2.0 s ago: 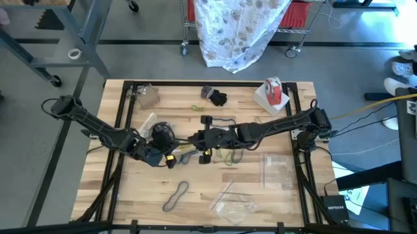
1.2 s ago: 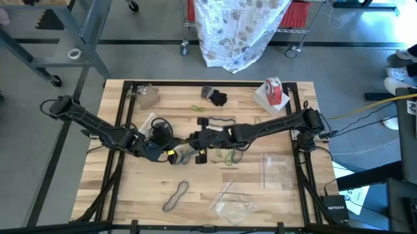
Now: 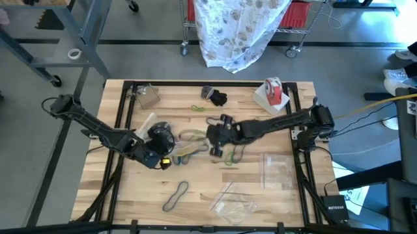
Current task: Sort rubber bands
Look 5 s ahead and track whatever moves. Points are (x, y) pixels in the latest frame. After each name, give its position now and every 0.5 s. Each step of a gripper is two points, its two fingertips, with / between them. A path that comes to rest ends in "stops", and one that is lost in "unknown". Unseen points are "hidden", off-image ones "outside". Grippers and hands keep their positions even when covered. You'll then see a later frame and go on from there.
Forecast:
clear zip bag with yellow rubber bands: (185, 146) (184, 145) (185, 143) (185, 143) (184, 145) (189, 148) (190, 151) (191, 153) hidden hidden hidden
robot's left gripper: (176, 144)/(176, 144) (175, 139)/(175, 139) (175, 137)/(175, 137) (176, 138)/(176, 138) (175, 150)/(175, 150) (184, 153)/(184, 153) (188, 152)/(188, 152) (190, 147)/(190, 148) (179, 141)/(179, 149) (187, 115)/(188, 121) (188, 108)/(189, 113)
robot's right gripper: (210, 137)/(212, 132) (205, 113)/(207, 109) (203, 102)/(207, 99) (206, 106)/(209, 103) (200, 139)/(202, 134) (193, 153)/(194, 147) (200, 150)/(202, 144) (202, 155)/(202, 155) (217, 156)/(217, 156) (220, 162)/(220, 162) (221, 164)/(221, 164)

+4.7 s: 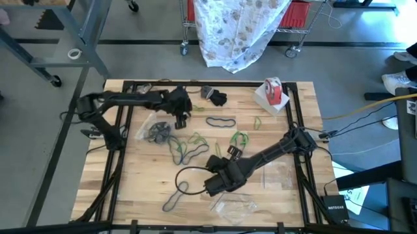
clear zip bag with yellow rubber bands: hidden hidden hidden hidden (199, 156) (197, 153) (197, 153) (196, 150) (195, 147) (194, 144) (195, 142)
robot's left gripper: (188, 113)/(188, 118) (189, 109)/(189, 114) (188, 114)/(188, 115) (188, 125)/(188, 125) (185, 139)/(185, 139) (188, 147)/(188, 147) (195, 149)/(195, 149) (185, 137)/(185, 137) (176, 129)/(176, 129) (183, 136)/(183, 136) (184, 141)/(184, 141)
robot's right gripper: (221, 164)/(221, 164) (220, 164)/(220, 164) (220, 164)/(220, 164) (220, 160)/(220, 160) (216, 151)/(216, 151) (215, 148)/(215, 148) (213, 148)/(213, 148) (212, 144)/(212, 144) (210, 141)/(210, 141) (206, 139)/(206, 139) (205, 136)/(205, 136)

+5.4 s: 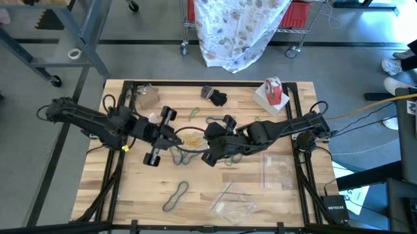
robot's left gripper: (184, 143)/(184, 143) (197, 142)/(197, 142) (200, 150)/(200, 150) (199, 153)/(199, 153) (199, 145)/(199, 145) (199, 144)/(199, 144) (191, 141)/(189, 150) (175, 136)/(175, 145) (180, 143)/(180, 152) (181, 147)/(181, 148) (181, 147)/(181, 147)

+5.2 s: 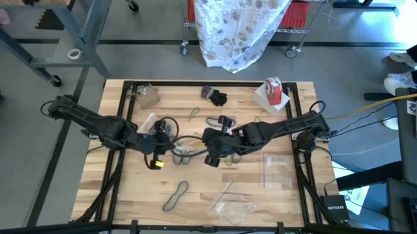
clear zip bag with yellow rubber bands: (194, 146) (214, 168) (213, 168) (213, 168) (213, 168) (213, 168) (213, 169) (213, 170) stops
robot's left gripper: (176, 147)/(176, 147) (173, 147)/(173, 147) (183, 161)/(183, 162) (200, 172)/(197, 180) (202, 176)/(198, 183) (203, 173)/(200, 180) (200, 175)/(200, 178) (200, 176)/(200, 176) (200, 174)/(200, 174) stops
robot's right gripper: (205, 139)/(205, 138) (196, 149)/(197, 140) (221, 177)/(220, 169) (226, 186)/(226, 179) (220, 177)/(220, 171) (216, 175)/(216, 175) (215, 175)/(215, 175) (215, 181)/(216, 178) (200, 174)/(201, 169) stops

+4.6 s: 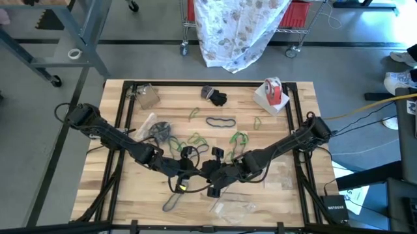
clear zip bag with yellow rubber bands: (215, 171) (215, 171) (215, 171) (215, 171) (215, 171) (215, 171) (216, 172) (227, 180) (218, 175) (212, 172) (211, 171)
robot's right gripper: (200, 175)/(201, 170) (202, 171)/(202, 171) (207, 174)/(207, 174) (207, 175)/(207, 174) (207, 174)/(207, 174) (207, 174)/(207, 173) (208, 174)/(208, 173) (219, 180)/(219, 179) (212, 173)/(212, 173) (207, 173)/(207, 172) (207, 173)/(207, 172)

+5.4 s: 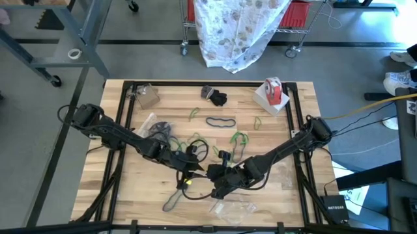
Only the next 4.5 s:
robot's left gripper: (203, 171)/(202, 176) (206, 171)/(205, 175) (207, 174)/(207, 174) (207, 172)/(207, 172) (205, 175)/(204, 179) (209, 176)/(208, 181) (208, 180)/(208, 180) (207, 183)/(207, 183) (208, 180)/(208, 180) (212, 181)/(210, 186)
robot's right gripper: (207, 173)/(207, 173) (207, 174)/(207, 173) (207, 174)/(207, 174) (210, 182)/(210, 181) (210, 179)/(210, 179) (210, 179)/(210, 179) (210, 179)/(210, 179) (213, 182)/(213, 182) (219, 183)/(219, 183) (219, 183)/(219, 183)

